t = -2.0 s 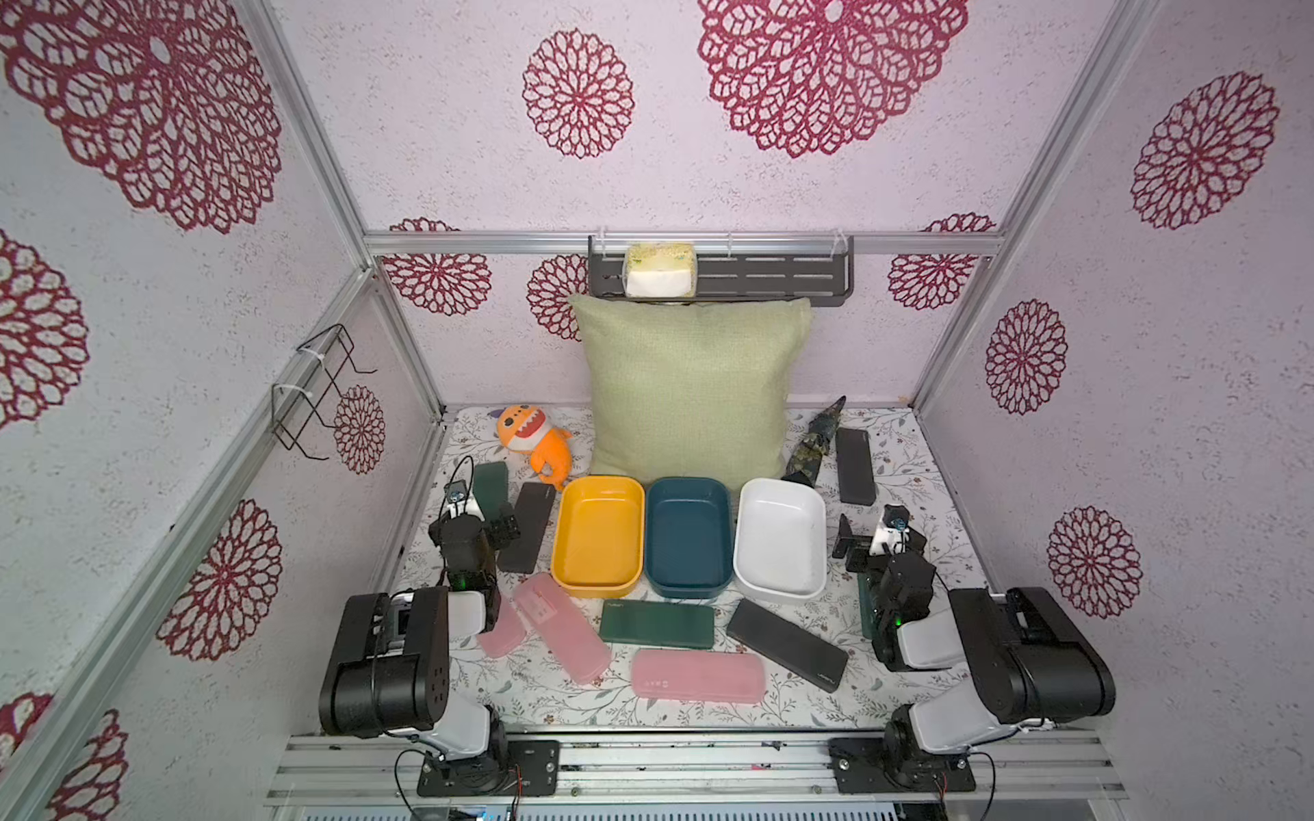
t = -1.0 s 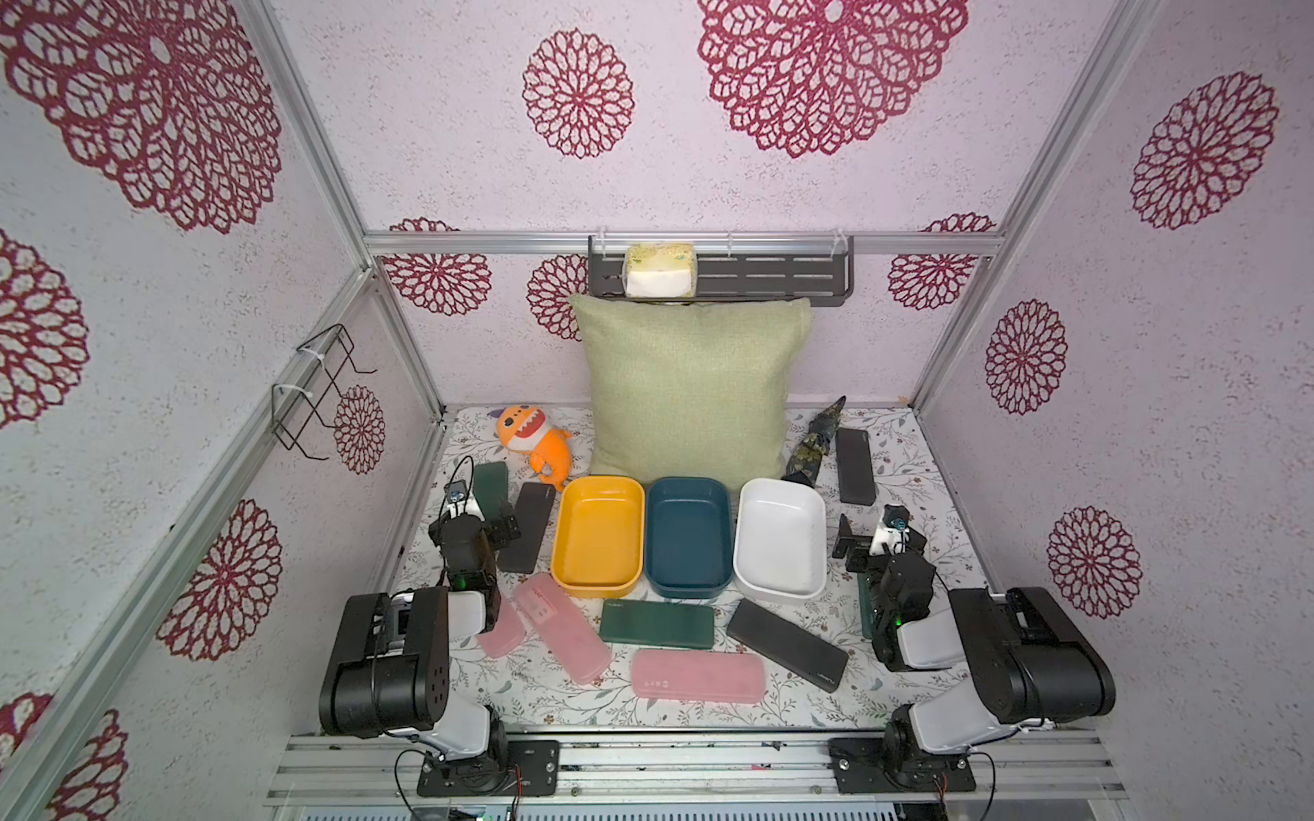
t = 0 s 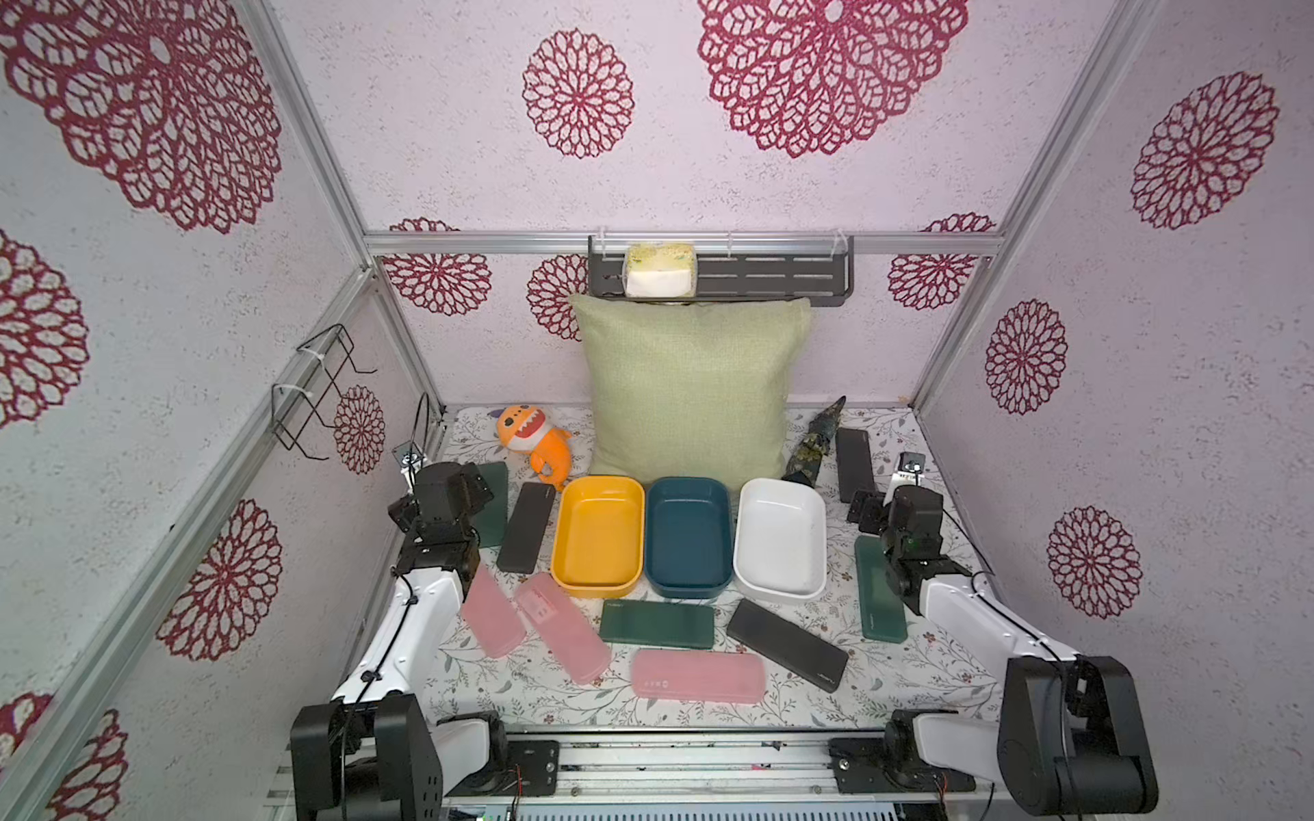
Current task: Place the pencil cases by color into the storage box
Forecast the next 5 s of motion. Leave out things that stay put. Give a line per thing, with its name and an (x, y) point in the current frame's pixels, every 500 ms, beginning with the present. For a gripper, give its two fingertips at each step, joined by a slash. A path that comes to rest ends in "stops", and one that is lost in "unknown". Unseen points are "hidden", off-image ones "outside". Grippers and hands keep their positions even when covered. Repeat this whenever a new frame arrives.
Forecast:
black pencil case: (856, 466) (856, 466) (856, 466) (856, 466) (856, 466) (856, 466) (867, 464) (879, 462) (825, 486) (805, 513) (795, 527)
robot's left gripper: (411, 499)/(461, 470) (441, 516)/(482, 479) (461, 529)/(503, 495) (457, 518)/(500, 482) (450, 519)/(495, 484) (449, 521)/(494, 486) (450, 521)/(495, 486) (451, 523)/(496, 487) (458, 522)/(502, 487) (470, 522)/(513, 488) (471, 519)/(514, 485)
robot's right gripper: (862, 487)/(912, 496) (855, 509)/(909, 518) (856, 501)/(908, 509) (840, 468)/(886, 472) (838, 464)/(883, 467) (841, 473)/(877, 475) (846, 479)/(878, 481) (862, 468)/(897, 472) (809, 494)/(844, 500) (786, 518)/(820, 528) (778, 537)/(812, 547)

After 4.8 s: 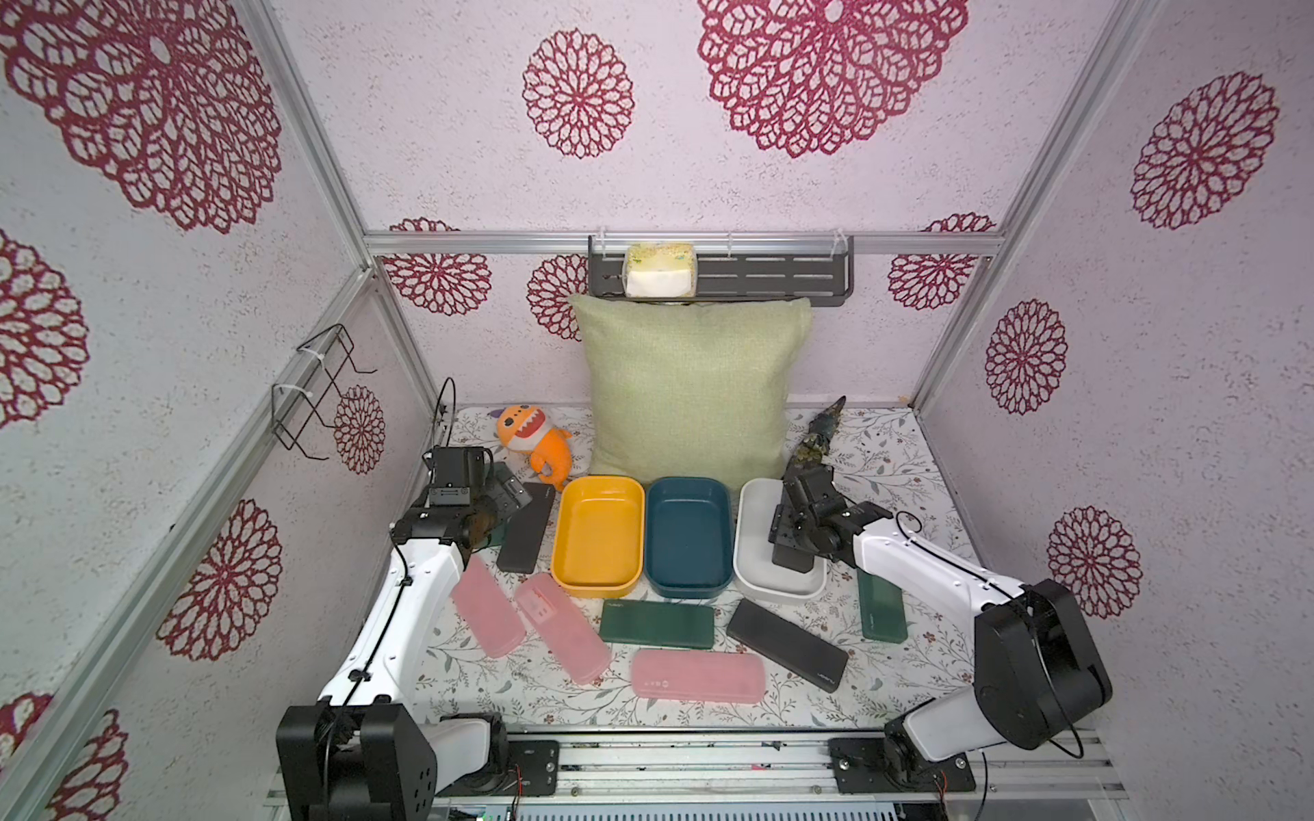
black pencil case: (797, 521) (793, 537) (787, 541) (772, 540) stops
robot's right gripper: (777, 525)/(812, 535) (777, 540)/(812, 549) (770, 545)/(804, 550) (752, 545)/(785, 548) (744, 547)/(778, 549) (743, 548)/(777, 550) (743, 544)/(781, 545) (745, 530)/(788, 532) (754, 511)/(797, 511) (764, 519)/(807, 520) (765, 519)/(807, 520)

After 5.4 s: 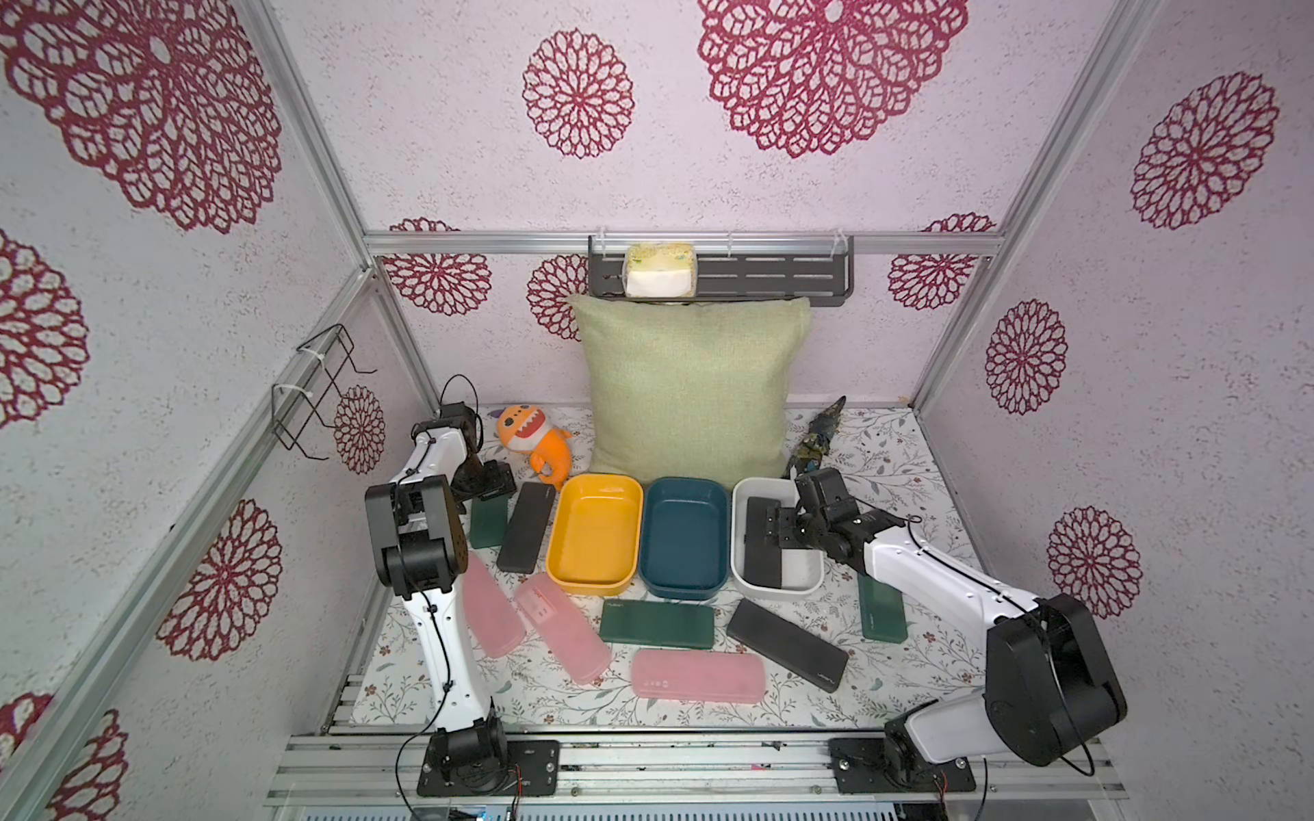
green pencil case: (489, 505) (486, 505) (480, 505) (477, 482) (528, 466) (597, 474) (662, 489) (682, 511) (692, 528) (696, 537) (696, 539)
robot's left gripper: (465, 512)/(508, 496) (466, 514)/(505, 501) (462, 512)/(495, 503) (452, 484)/(487, 474) (506, 463)/(544, 458) (595, 475)/(633, 473) (645, 488)/(682, 485) (669, 515)/(705, 512) (676, 526)/(712, 524) (679, 537)/(714, 535) (679, 544)/(714, 543)
robot's right gripper: (765, 523)/(807, 524) (762, 522)/(804, 523) (763, 525)/(805, 526) (764, 522)/(806, 524) (764, 521)/(805, 522) (777, 515)/(819, 518) (793, 521)/(836, 526) (799, 528)/(842, 533) stops

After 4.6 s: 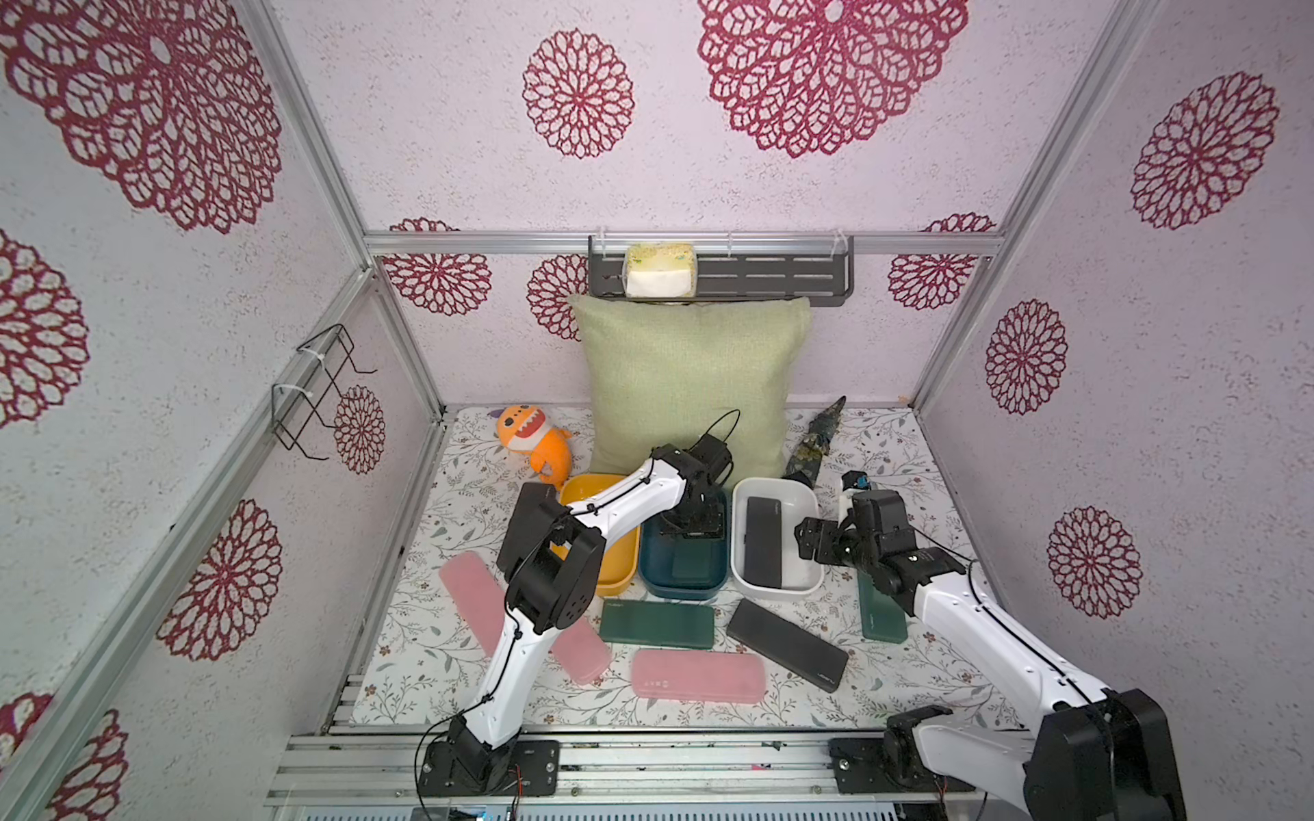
robot's left gripper: (679, 539)/(714, 537) (679, 544)/(714, 543) (680, 544)/(714, 543) (673, 544)/(719, 542) (670, 536)/(717, 535) (661, 510)/(710, 510) (649, 486)/(701, 486) (634, 492)/(684, 490) (633, 493)/(682, 490) (619, 487)/(668, 481) (597, 493)/(647, 484)
robot's right gripper: (797, 529)/(839, 534) (796, 532)/(838, 536) (794, 531)/(835, 535) (794, 532)/(835, 536) (794, 535)/(835, 540) (802, 536)/(846, 541) (852, 544)/(901, 555) (858, 558)/(910, 573) (852, 574)/(900, 588) (855, 574)/(894, 585) (856, 562)/(894, 573)

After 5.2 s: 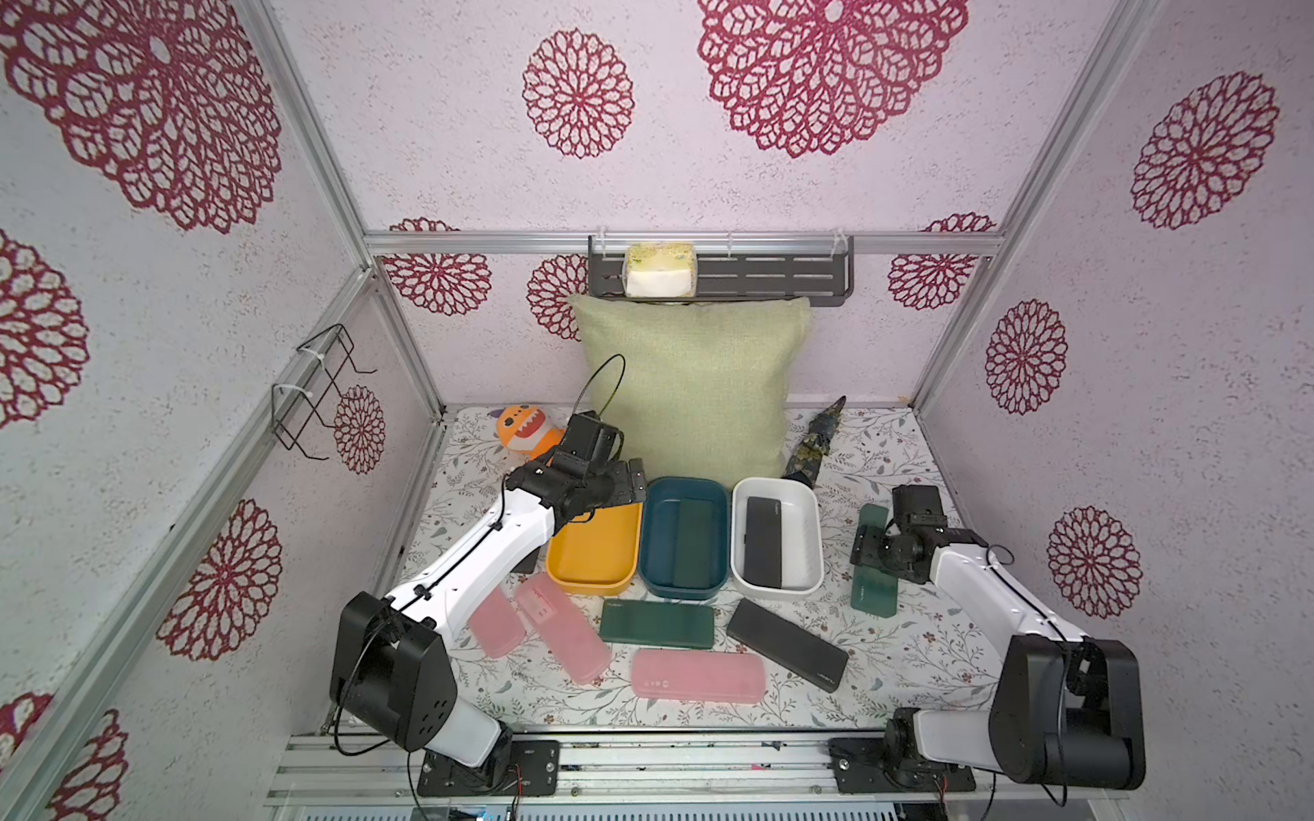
green pencil case: (877, 560) (821, 519) (747, 515) (705, 515) (683, 520) (673, 528) stops
robot's left gripper: (591, 488)/(641, 479) (571, 492)/(620, 479) (563, 494)/(611, 480) (560, 496)/(608, 482) (557, 495)/(606, 482) (557, 495)/(606, 482) (556, 497)/(605, 485) stops
robot's right gripper: (856, 548)/(894, 560) (801, 510)/(840, 516) (725, 508)/(762, 510) (674, 508)/(710, 509) (660, 512)/(695, 514) (650, 515)/(685, 518) (650, 518)/(685, 522) stops

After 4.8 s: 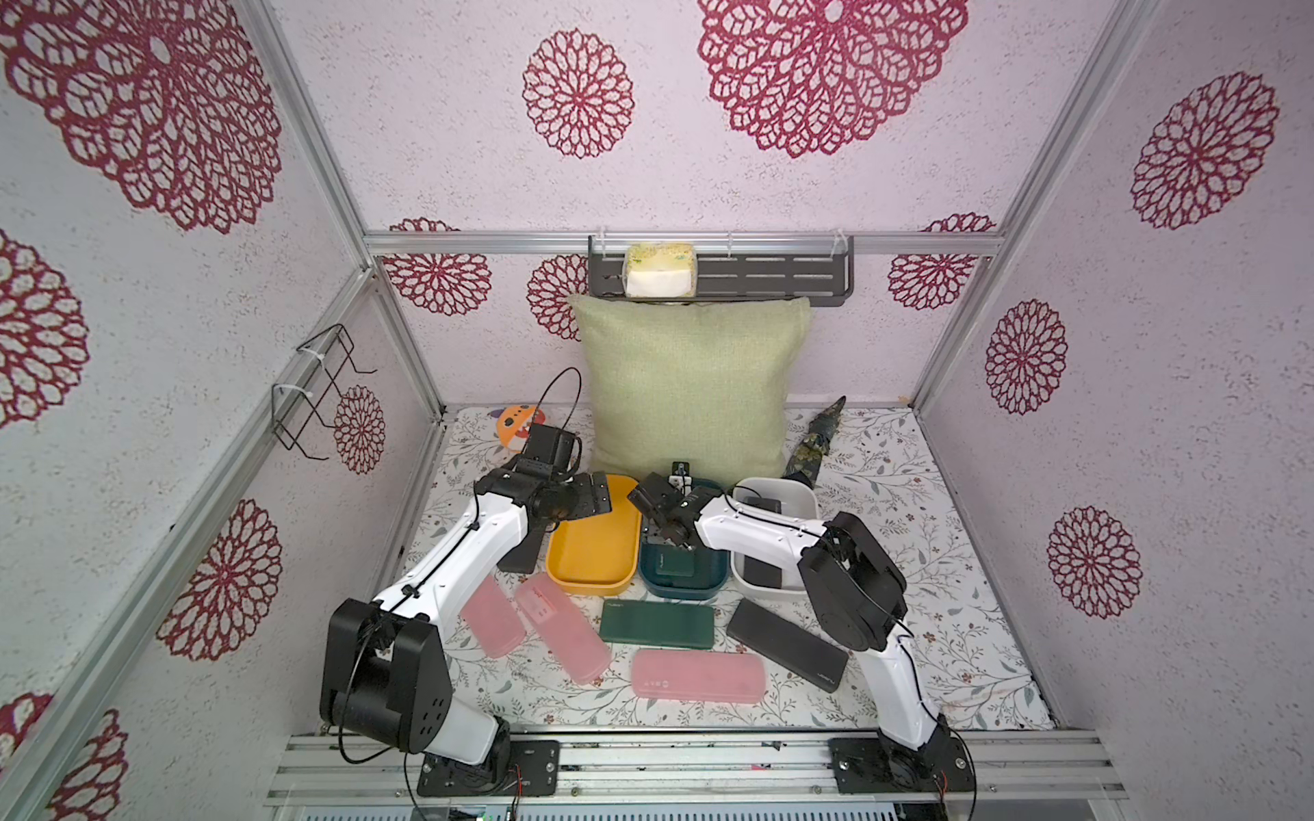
black pencil case: (526, 527) (526, 527) (526, 527) (526, 527) (526, 527) (526, 527) (524, 527) (519, 527) (514, 527) (524, 500) (567, 480)
robot's left gripper: (558, 507)/(605, 495) (556, 506)/(604, 493) (532, 504)/(582, 489) (496, 517)/(545, 501) (493, 526)/(540, 512) (502, 527)/(547, 515) (501, 531)/(546, 520) (498, 533)/(540, 524) (496, 533)/(532, 525) (487, 497)/(524, 483) (544, 480)/(584, 470)
robot's right gripper: (656, 524)/(692, 527) (652, 524)/(692, 527) (655, 519)/(696, 520) (652, 512)/(696, 508) (663, 513)/(707, 509) (672, 511)/(716, 507) (666, 511)/(710, 507) (664, 512)/(708, 508) (664, 512)/(708, 508) (664, 507)/(708, 504) (704, 494)/(749, 495)

